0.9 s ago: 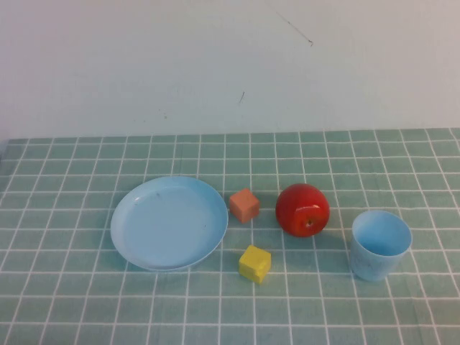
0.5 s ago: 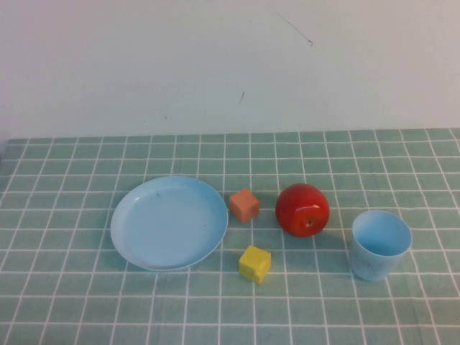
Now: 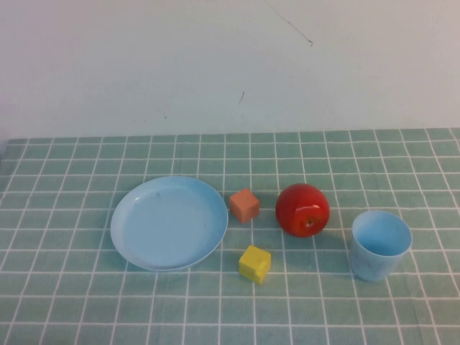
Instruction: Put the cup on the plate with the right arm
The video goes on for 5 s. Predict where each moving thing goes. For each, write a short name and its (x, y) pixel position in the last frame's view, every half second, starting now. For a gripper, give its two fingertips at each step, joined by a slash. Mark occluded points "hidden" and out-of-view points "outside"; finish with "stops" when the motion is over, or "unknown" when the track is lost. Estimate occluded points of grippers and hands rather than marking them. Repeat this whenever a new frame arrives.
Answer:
light blue cup: (380, 245) (380, 245) (380, 245) (380, 245) (380, 245) (380, 245) (380, 245) (380, 245) (360, 216) (292, 146) (210, 184)
robot's right gripper: outside outside outside outside outside (438, 188)/(438, 188) (405, 187)/(410, 183) (387, 220)/(401, 211) (380, 218)/(381, 218) (283, 123)/(284, 122) (200, 168)/(201, 167)

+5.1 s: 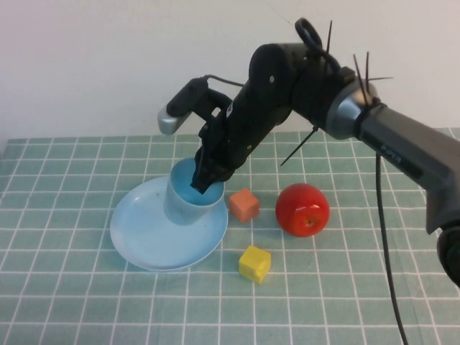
light blue cup: (194, 192) (191, 205) (190, 213) stops
robot's right gripper: (201, 179)/(202, 178) (197, 195)/(203, 188) (210, 127)/(211, 125) (316, 45)/(316, 45) (433, 154)/(433, 154) (449, 226)/(449, 226) outside outside outside outside outside

